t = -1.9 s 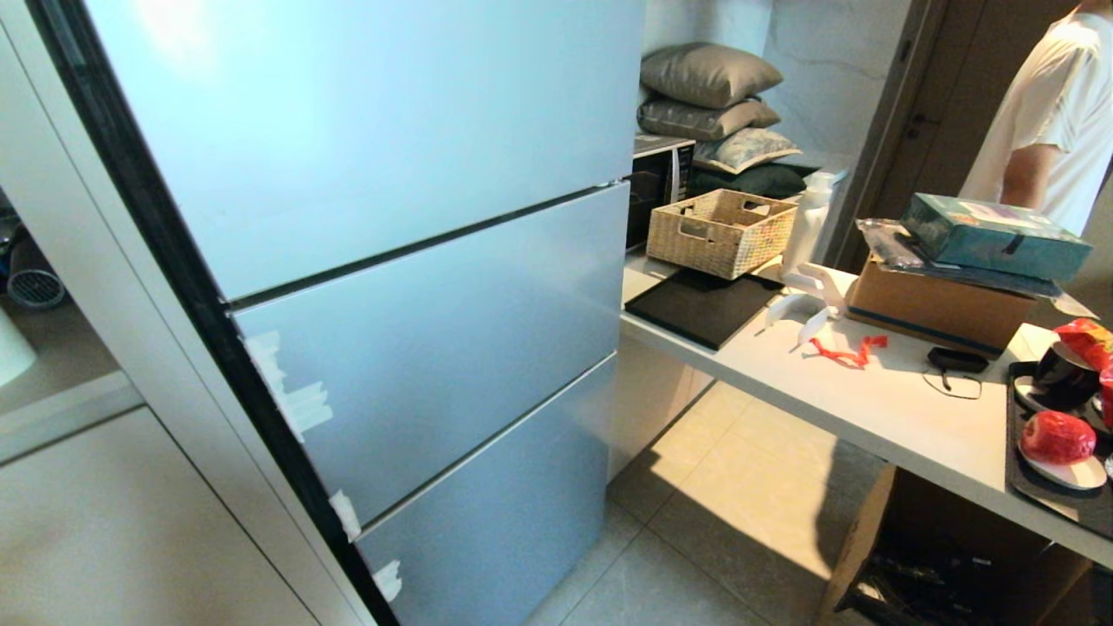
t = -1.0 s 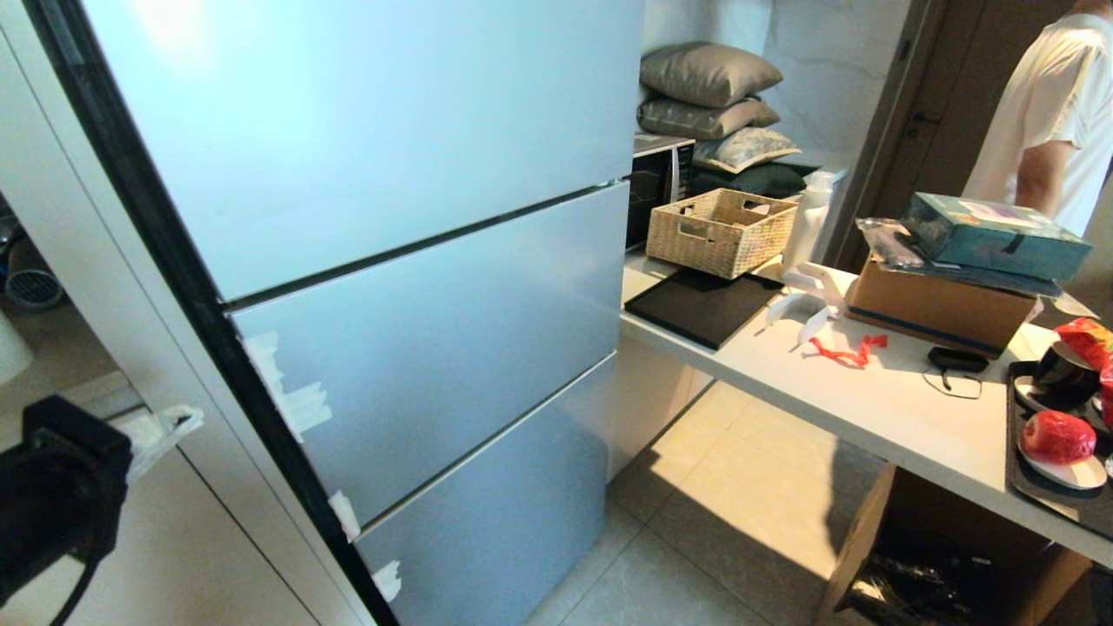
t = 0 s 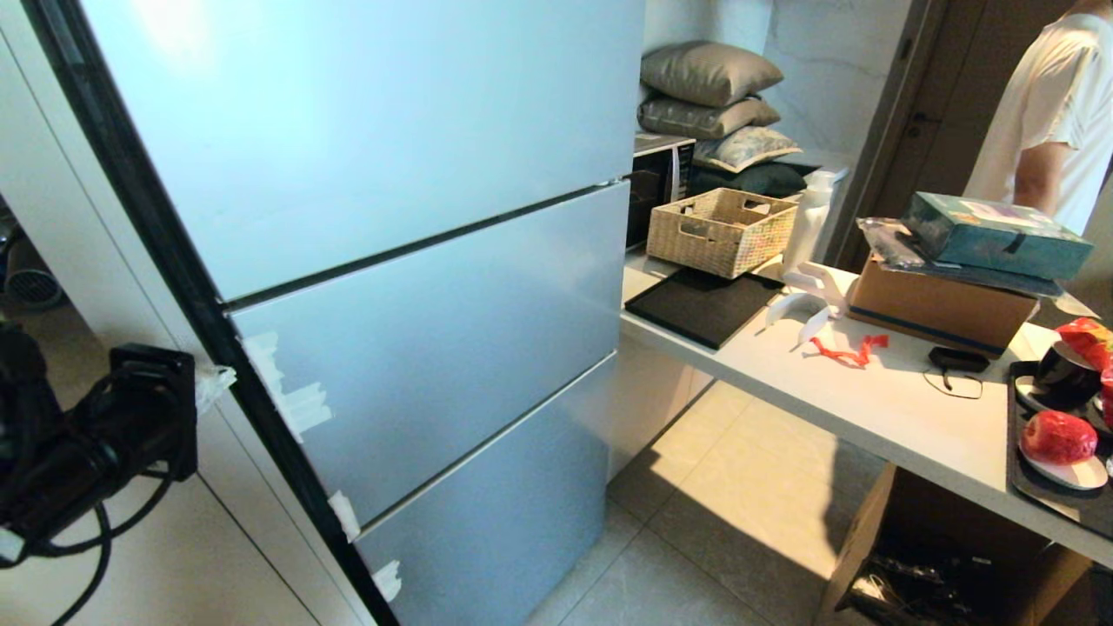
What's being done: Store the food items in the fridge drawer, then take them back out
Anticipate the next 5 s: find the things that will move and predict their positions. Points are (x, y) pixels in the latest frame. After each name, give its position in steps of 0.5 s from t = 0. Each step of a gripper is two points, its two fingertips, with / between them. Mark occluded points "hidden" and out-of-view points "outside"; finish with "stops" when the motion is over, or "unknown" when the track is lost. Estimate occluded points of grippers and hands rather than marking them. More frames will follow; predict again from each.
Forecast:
silver middle fridge door: (457, 332) (457, 332) (457, 332) (461, 337) (466, 344) (477, 357) (490, 370) (566, 397) (706, 403) (781, 361) (797, 340)
robot's left gripper: (201, 373)/(201, 370) (230, 375)/(230, 372) (244, 376)/(245, 373) (257, 384)/(257, 381) (266, 402)/(266, 399) (299, 428)/(300, 425) (250, 488)/(251, 485) (173, 440)/(174, 437) (68, 432)/(71, 431) outside outside

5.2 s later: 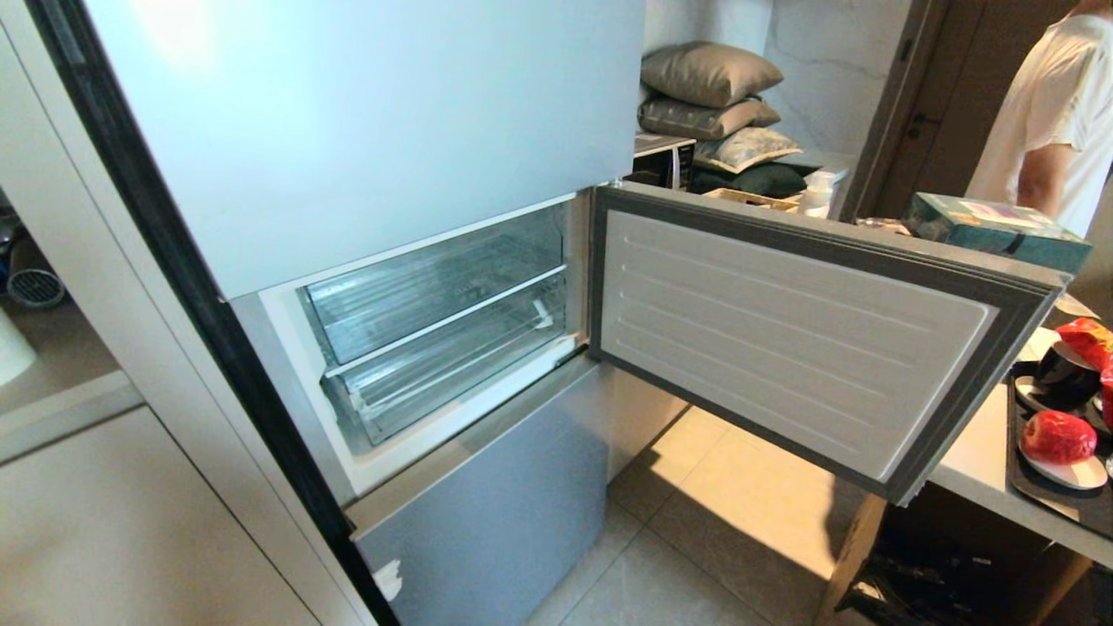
silver middle fridge door: (802, 332) (829, 343) (914, 370) (1010, 389) (1063, 421) (1095, 476) (1103, 462) hidden hidden hidden hidden
clear plastic fridge drawer: (445, 353) (466, 346) (554, 342) (703, 352) (822, 367) (910, 380) (922, 362) (933, 332) (939, 317) stops
robot's right gripper: outside outside outside outside outside outside outside outside outside outside (937, 419)/(1002, 412)

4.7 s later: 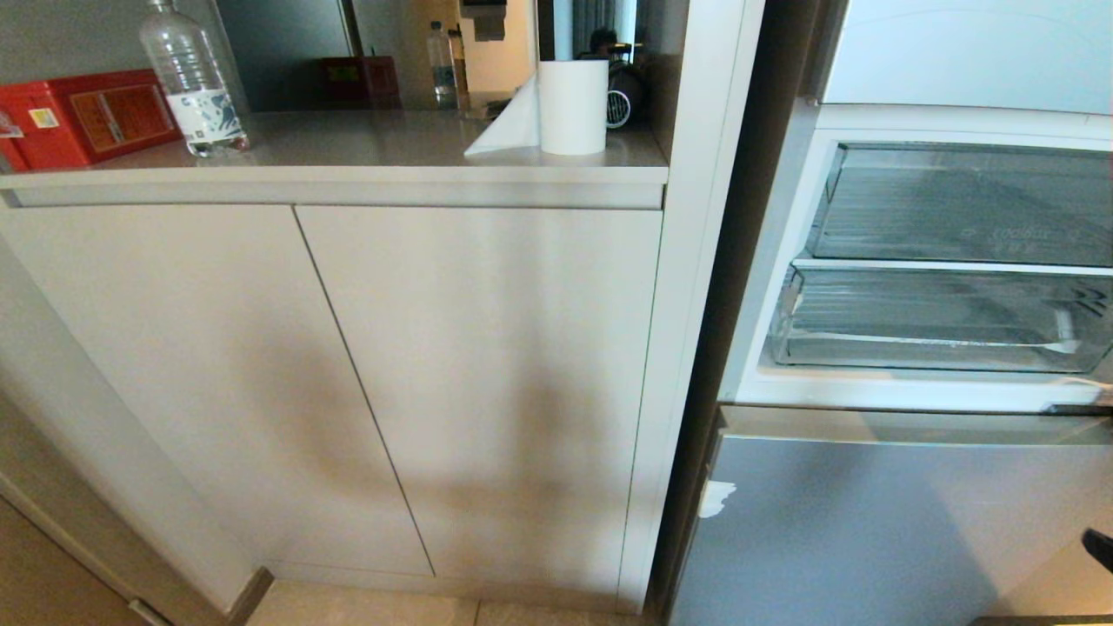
clear plastic fridge drawer: (939, 317) (939, 317) (939, 317) (939, 317) (939, 317) (939, 317) (939, 317) (941, 317) (948, 322) (957, 331) (966, 343)
robot's right gripper: (1070, 502)/outside (862, 378)/(929, 374) (797, 316)/(873, 316) (765, 299)/(842, 302) (761, 288)/(838, 292) (757, 279)/(833, 285) (749, 276)/(785, 279) (760, 275)/(765, 276) (771, 281)/(773, 281) (784, 318)/(786, 318) (803, 359)/(845, 359)

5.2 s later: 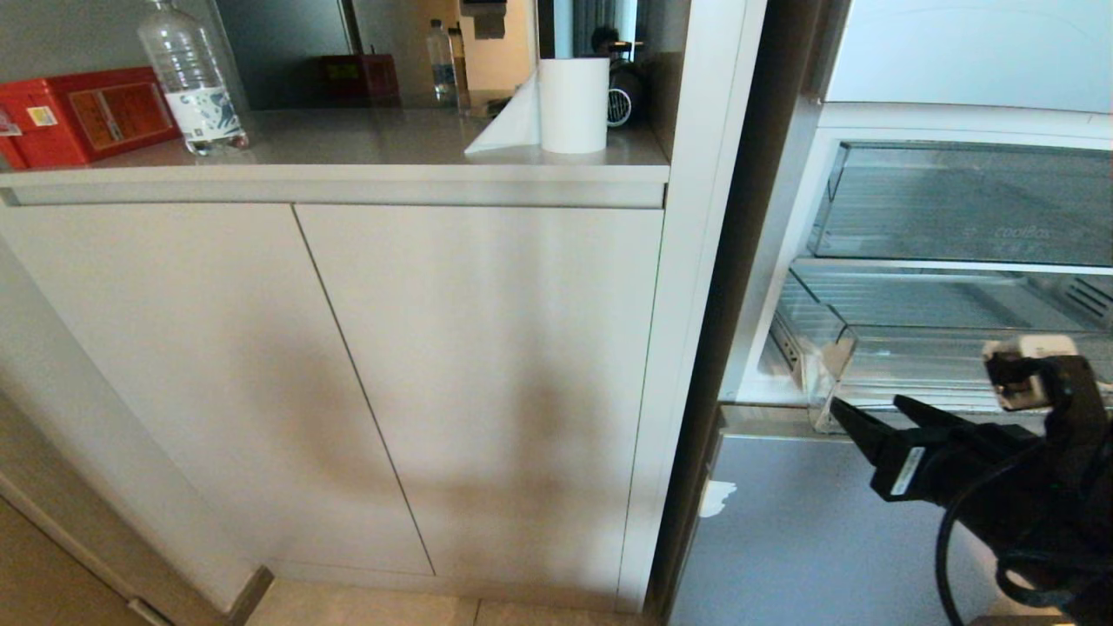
clear plastic fridge drawer: (967, 344) (967, 344) (971, 353) (977, 363) (983, 374) (988, 382) (997, 398) stops
robot's right gripper: (819, 374)/(882, 372) (1005, 294)/(1011, 295) (925, 282)/(927, 282) (867, 293)/(869, 293) (889, 325)/(892, 326) (935, 336)/(937, 336) (975, 364)/(977, 364) (1014, 348)/(1017, 348) outside outside outside

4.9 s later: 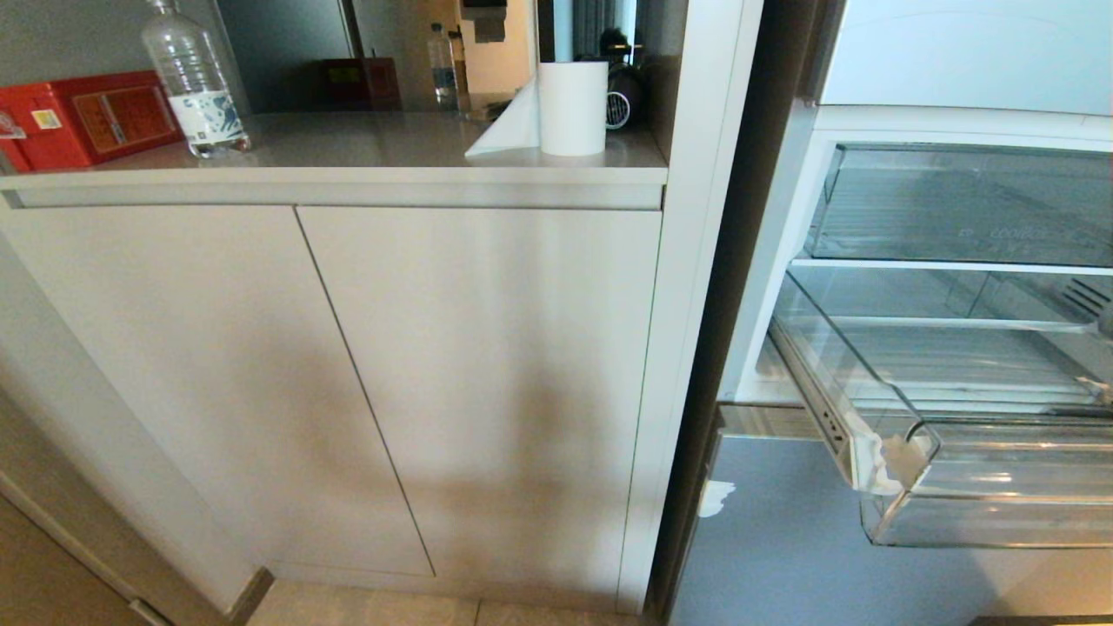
silver middle fridge door: hidden hidden hidden (1040, 278) (959, 283) (853, 262) (831, 257) stops
clear plastic fridge drawer: (1002, 405) (1002, 405) (923, 381) (824, 350) (656, 334) (519, 335) (492, 336) stops
robot's right gripper: (1101, 622)/(1102, 621) outside outside stops

